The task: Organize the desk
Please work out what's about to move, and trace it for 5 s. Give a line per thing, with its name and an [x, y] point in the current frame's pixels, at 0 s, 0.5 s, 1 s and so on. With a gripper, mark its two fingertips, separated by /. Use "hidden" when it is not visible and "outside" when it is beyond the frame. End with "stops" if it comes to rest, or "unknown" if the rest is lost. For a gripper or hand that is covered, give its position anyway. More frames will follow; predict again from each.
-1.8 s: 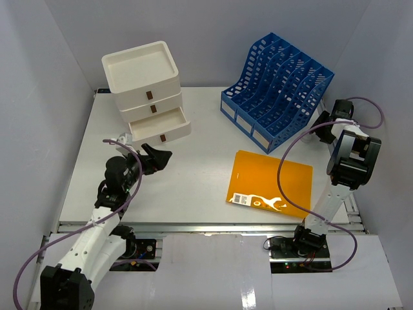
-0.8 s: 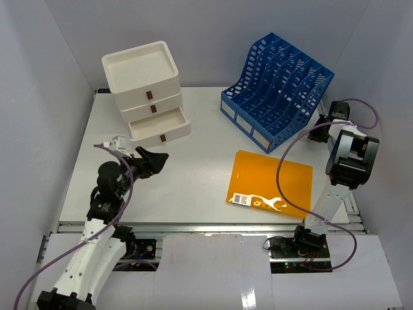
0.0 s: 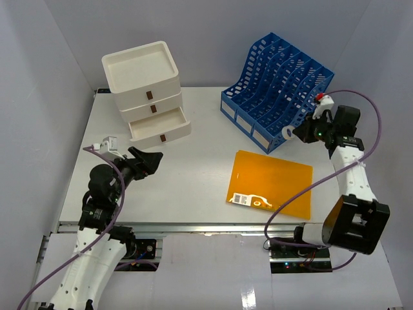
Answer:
white tape roll: [288, 132] [202, 120] [173, 122] [163, 123] [163, 123] hidden hidden hidden hidden hidden hidden
white drawer with brown handle: [159, 127] [159, 127] [159, 127] [159, 127] [159, 127] [159, 127] [159, 127] [158, 126] [153, 117] stops
robot's left gripper: [146, 157]/[161, 153] [142, 159]/[156, 153] [140, 165]/[154, 157] [141, 166]/[155, 158] [160, 164]/[172, 157] [163, 136]/[176, 138] [164, 140]/[170, 145] [164, 138]/[167, 141] [156, 122]/[167, 130] [152, 124]/[168, 133] [153, 130]/[171, 134]
robot's right gripper: [292, 131]/[293, 131] [203, 116]/[204, 115] [172, 110]/[172, 109] [164, 117]/[168, 110] [201, 141]/[201, 121] [239, 184]/[236, 165] [244, 179]/[243, 162] [246, 177]/[245, 161] [247, 175]/[247, 160] [249, 173]/[250, 158] [256, 176]/[259, 154]

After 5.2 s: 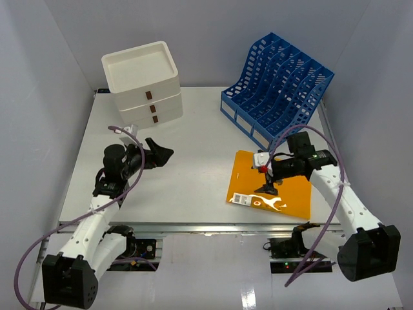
orange folder: [271, 184] [271, 184] [271, 182] [269, 182] [260, 183] [254, 184] [250, 184] [239, 176] [223, 158] [215, 155] [206, 152]
robot's left gripper: [158, 152]/[172, 150] [162, 166]/[172, 161] [166, 174]/[174, 166] [178, 187]/[185, 177] [196, 192]/[206, 179] [212, 188]/[222, 174] [227, 183]/[227, 183] [217, 173]/[217, 173] [202, 148]/[202, 148] [193, 150]/[193, 150] [192, 154]/[192, 154]
robot's right gripper: [254, 191]/[251, 169] [248, 212]/[247, 191] [245, 203]/[249, 186] [242, 203]/[243, 199] [236, 199]/[236, 196] [234, 200]/[234, 198] [230, 201]/[231, 197] [239, 194]/[234, 170] [239, 153]/[237, 130] [233, 140]/[233, 116] [221, 155]/[216, 130]

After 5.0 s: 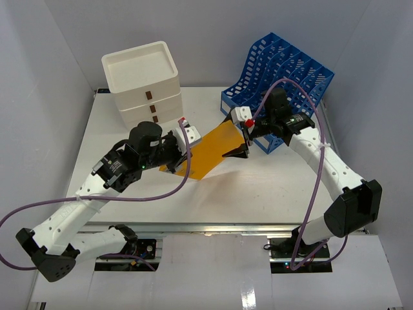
orange folder: [206, 152] [207, 156] [213, 157] [214, 158] [219, 147] [221, 141] [220, 140] [220, 145] [219, 154] [219, 160] [219, 162]
robot's left gripper: [192, 154]/[192, 154] [188, 159]/[188, 159] [177, 137]/[194, 158] [138, 133]/[161, 147] [149, 155]/[168, 166] [160, 155]/[178, 168] [175, 154]/[193, 169] [181, 148]/[198, 165] [197, 160]/[202, 171] [204, 167]/[204, 167] [203, 169]/[203, 169]
robot's right gripper: [221, 155]/[216, 130] [217, 148]/[216, 147] [218, 149]/[218, 148] [221, 149]/[221, 149] [227, 138]/[227, 137] [230, 132]/[230, 132] [232, 130]/[232, 130] [236, 139]/[236, 138] [235, 145]/[235, 144] [234, 148]/[234, 148] [233, 150]/[233, 149]

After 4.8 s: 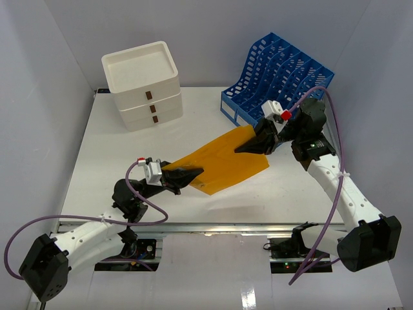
orange folder: [219, 161] [218, 163] [217, 163] [216, 161] [215, 160] [206, 135] [218, 113] [236, 98] [253, 86] [271, 74] [272, 79]
robot's left gripper: [203, 168]/[203, 168] [203, 169]/[203, 169] [203, 170]/[203, 170] [203, 170]/[203, 170] [198, 168]/[198, 168] [191, 146]/[191, 146] [199, 129]/[199, 129] [234, 79]/[234, 79] [254, 71]/[254, 71] [263, 74]/[263, 74] [262, 84]/[262, 84]
robot's right gripper: [234, 149]/[233, 149] [233, 150]/[233, 150] [232, 152]/[232, 151] [232, 153]/[232, 152] [232, 164]/[228, 148] [239, 152]/[243, 133] [257, 147]/[266, 132] [259, 168]/[266, 151] stops

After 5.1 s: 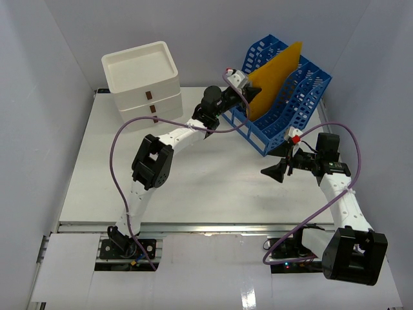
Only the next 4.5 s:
robot's left gripper: [261, 88]/[261, 88] [259, 73]/[272, 87] [236, 70]/[253, 87] [188, 122]/[207, 136] [172, 155]/[189, 167] [174, 164]/[190, 175] stops
robot's right gripper: [261, 170]/[267, 153] [261, 169]/[268, 152] [262, 168]/[270, 152] [266, 161]/[277, 150] [273, 154]/[289, 145] [276, 154]/[294, 146] stops

